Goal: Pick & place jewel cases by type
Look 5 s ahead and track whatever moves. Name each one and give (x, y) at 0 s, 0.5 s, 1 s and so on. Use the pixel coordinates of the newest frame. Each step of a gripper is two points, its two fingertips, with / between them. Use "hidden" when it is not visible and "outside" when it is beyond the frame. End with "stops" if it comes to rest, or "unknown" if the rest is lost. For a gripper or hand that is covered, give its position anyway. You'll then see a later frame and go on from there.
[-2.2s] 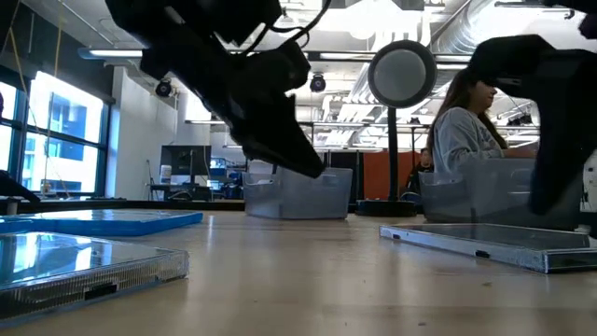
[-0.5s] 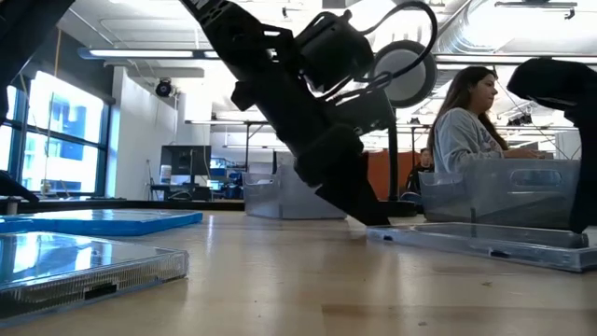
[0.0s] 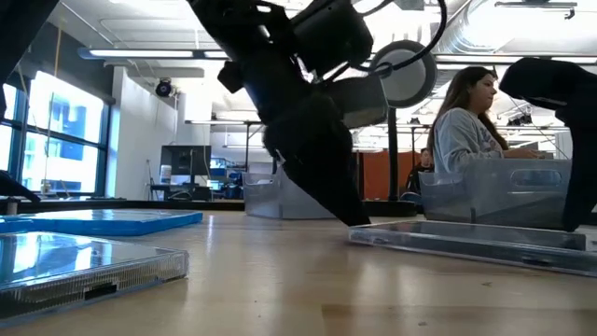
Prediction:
clear jewel case with black tray: (486, 244) (476, 246) (465, 246) (463, 227) (463, 198) (456, 165) (446, 150) (446, 131) (470, 135) (480, 138) (486, 141)
left gripper: (361, 231)/(369, 226) (342, 245)/(355, 238) (331, 244)/(348, 237) (329, 244)/(348, 238) (330, 248)/(348, 240) (331, 248)/(348, 240) (344, 249)/(359, 240) (386, 250)/(394, 239) (383, 250)/(394, 239) (327, 191)/(341, 183) (258, 117)/(274, 112)
right gripper: (569, 231)/(595, 247) (529, 213)/(595, 250) (520, 209)/(595, 246) (519, 169)/(591, 201) (493, 124)/(565, 146) (468, 83)/(545, 104) (448, 64)/(512, 88) (430, 72)/(474, 101) (467, 96)/(500, 114) (486, 103)/(511, 118) (501, 106)/(519, 119)

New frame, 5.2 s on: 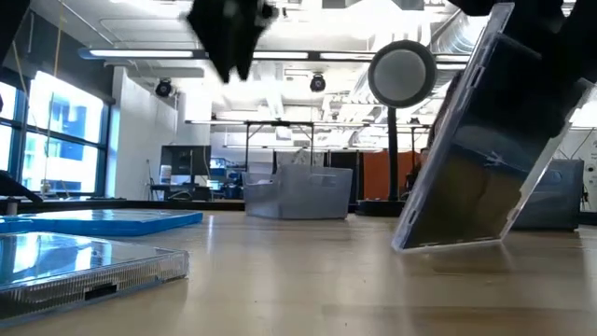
clear jewel case with black tray: (489, 143) (454, 129) (407, 98) (463, 100) (498, 154) (507, 176) (513, 191) (516, 199) stops
right gripper: (508, 107)/(522, 119) (460, 96)/(470, 104) (405, 77)/(415, 84) (460, 81)/(468, 87) (495, 132)/(504, 139) (524, 136)/(532, 139) (552, 131)/(558, 130) (567, 128)/(573, 125) outside (311, 30)/(330, 37) (308, 26)/(324, 30)

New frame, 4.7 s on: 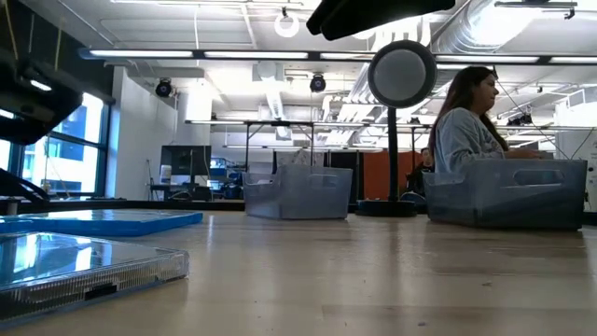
clear jewel case with black tray: (58, 273) (64, 274) (117, 267) (236, 249) (307, 238) (308, 237) (309, 233) (303, 233) (304, 232) (310, 222) (314, 194)
left gripper: outside outside (91, 235)/(97, 224) (168, 207)/(191, 202) (190, 202)/(229, 194) (217, 217)/(240, 198) (226, 220)/(246, 195) (204, 206)/(229, 178) (199, 235)/(224, 209) (223, 230)/(251, 208) (232, 226)/(261, 205)
right gripper: (311, 32)/(329, 38) (306, 22)/(322, 26) (300, 13)/(315, 18) (349, 70)/(374, 80) (391, 147)/(424, 168) (390, 203)/(429, 233) (369, 209)/(411, 232) (365, 211)/(407, 236) (364, 206)/(408, 232) (365, 176)/(413, 206) (357, 117)/(399, 144)

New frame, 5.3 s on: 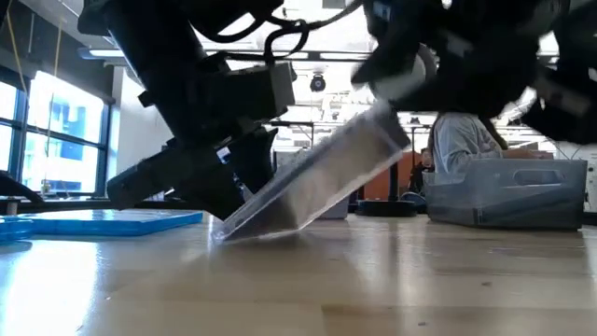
clear jewel case with black tray: (316, 177) (341, 201) (366, 225) (386, 245) (388, 245) (388, 245) (392, 247) (400, 251) (408, 255) (417, 253) (423, 251)
left gripper: (238, 224)/(268, 203) (262, 221)/(288, 201) (285, 219)/(309, 198) (299, 208)/(321, 189) (282, 217)/(305, 200) (278, 244)/(301, 222) (274, 248)/(298, 225) (267, 245)/(292, 224) (262, 243)/(287, 225) (264, 246)/(284, 227) (265, 248)/(282, 230)
right gripper: (353, 82)/(390, 106) (348, 84)/(384, 109) (343, 86)/(379, 112) (348, 106)/(382, 132) (405, 188)/(447, 204) (422, 218)/(471, 230) (422, 214)/(478, 235) (434, 208)/(498, 240) (449, 207)/(521, 246) (477, 222)/(554, 252) (495, 233)/(577, 256)

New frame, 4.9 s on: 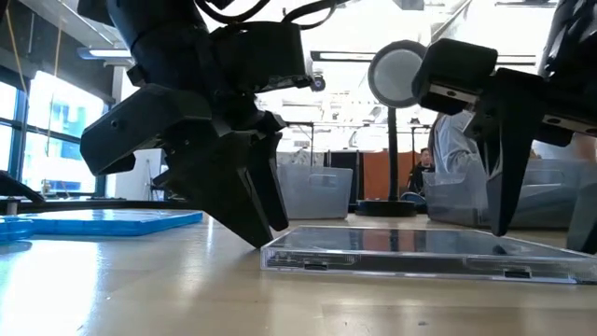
clear jewel case with black tray: (424, 252) (419, 248) (414, 245) (411, 237) (416, 213) (424, 190) (444, 171) (464, 152) (460, 138) (421, 135) (382, 131)
left gripper: (266, 248)/(282, 230) (264, 247)/(282, 229) (262, 246)/(282, 229) (261, 245)/(284, 229) (262, 245)/(288, 229) (269, 247)/(296, 229) (291, 253)/(316, 233) (314, 259)/(336, 236) (313, 254)/(336, 231) (278, 233)/(306, 212) (243, 213)/(276, 194)
right gripper: (498, 234)/(580, 258) (482, 227)/(563, 250) (466, 219)/(546, 242) (454, 205)/(533, 227) (456, 166)/(540, 180) (455, 133)/(542, 139) (441, 121)/(526, 123) (426, 110)/(509, 107) (417, 101)/(488, 101) (414, 97)/(460, 108) (410, 93)/(433, 116)

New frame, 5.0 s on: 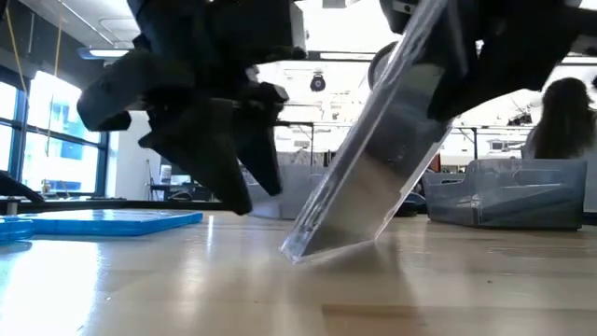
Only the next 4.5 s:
clear jewel case with black tray: (516, 199) (516, 199) (516, 199) (517, 199) (520, 199) (525, 199) (528, 199) (569, 201) stops
clear jewel case with black tray: (382, 131) (397, 80) (422, 55) (476, 123) (472, 139) (472, 128) (484, 137) (506, 143) (467, 97) (479, 74)
translucent grey plastic bin: (506, 193) (506, 193) (506, 193) (507, 193) (511, 193) (516, 193) (520, 193) (558, 194) stops
left gripper: (243, 213)/(276, 194) (243, 172)/(268, 153) (243, 140)/(262, 119) (246, 139)/(264, 119) (251, 137)/(267, 119) (250, 138)/(266, 121) (248, 139)/(261, 125) (256, 135)/(265, 124) (276, 123)/(282, 115) (286, 115)/(295, 104)
right gripper: (410, 93)/(433, 116) (418, 52)/(435, 66) (438, 34)/(449, 41) (489, 100)/(497, 105) (479, 119)/(487, 123) (480, 105)/(487, 111) (497, 110)/(504, 117) (517, 115)/(524, 123) (486, 73)/(494, 77) (487, 42)/(494, 47)

